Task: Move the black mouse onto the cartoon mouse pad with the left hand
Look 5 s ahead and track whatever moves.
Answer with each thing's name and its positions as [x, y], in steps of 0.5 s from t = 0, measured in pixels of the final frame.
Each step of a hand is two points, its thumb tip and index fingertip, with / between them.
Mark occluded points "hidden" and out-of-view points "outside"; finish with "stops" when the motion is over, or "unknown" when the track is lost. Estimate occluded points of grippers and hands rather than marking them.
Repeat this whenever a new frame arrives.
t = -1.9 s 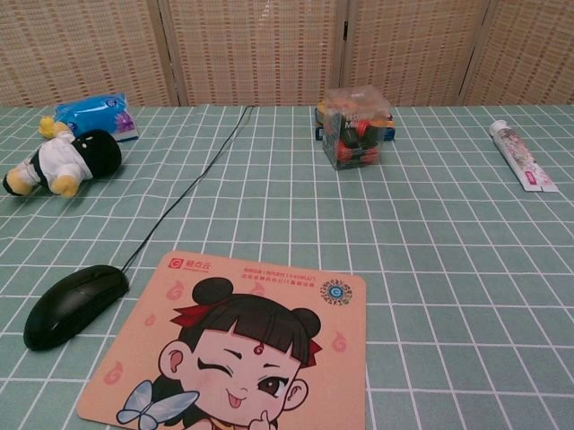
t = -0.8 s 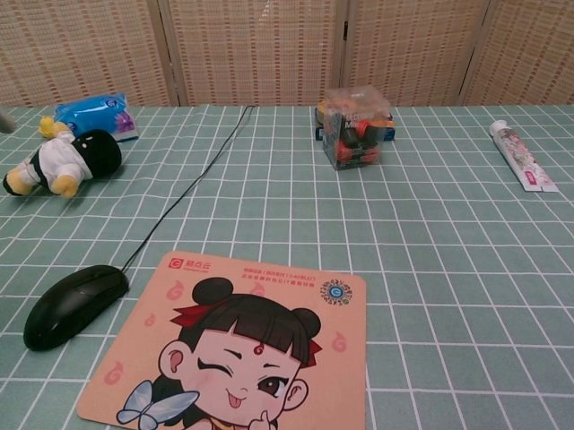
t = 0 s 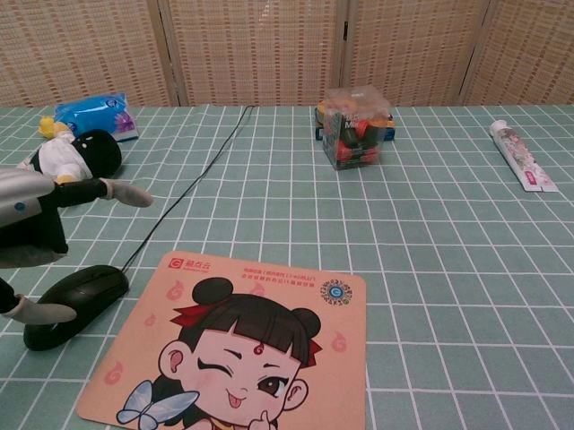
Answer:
black wired mouse: [75, 305] [75, 305] [75, 305] [64, 284] [59, 275] [59, 275] [60, 273] [69, 271] [101, 267] [153, 288] [183, 314]
left robot hand: [74, 314]/[150, 201] [96, 333]/[169, 227] [77, 328]/[148, 234] [43, 308]/[106, 222] [32, 301]/[84, 232] [39, 296]/[77, 240] [37, 298]/[65, 249] [43, 297]/[65, 249] [73, 295]/[99, 243] [126, 314]/[152, 260] [150, 337]/[186, 275]

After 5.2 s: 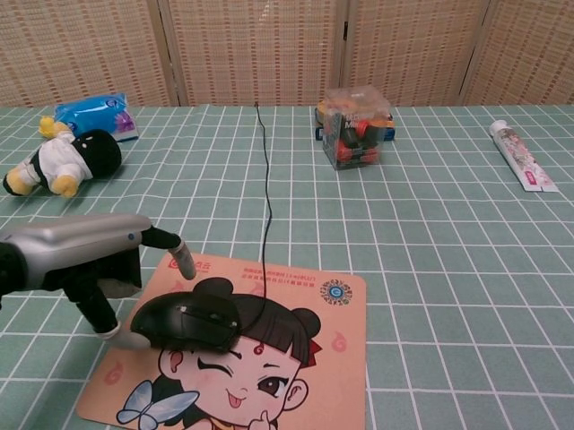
black wired mouse: [186, 322] [185, 314] [185, 314] [187, 317] [195, 339] [207, 346] [214, 349] [214, 349] [219, 351] [226, 353] [228, 354]
left robot hand: [148, 344]/[190, 276] [95, 347]/[157, 271] [75, 334]/[143, 281] [79, 351]/[148, 302] [79, 377]/[151, 339] [94, 393]/[169, 354] [106, 396]/[185, 353] [91, 398]/[172, 354] [86, 409]/[167, 363] [102, 401]/[184, 354] [67, 319]/[141, 273]

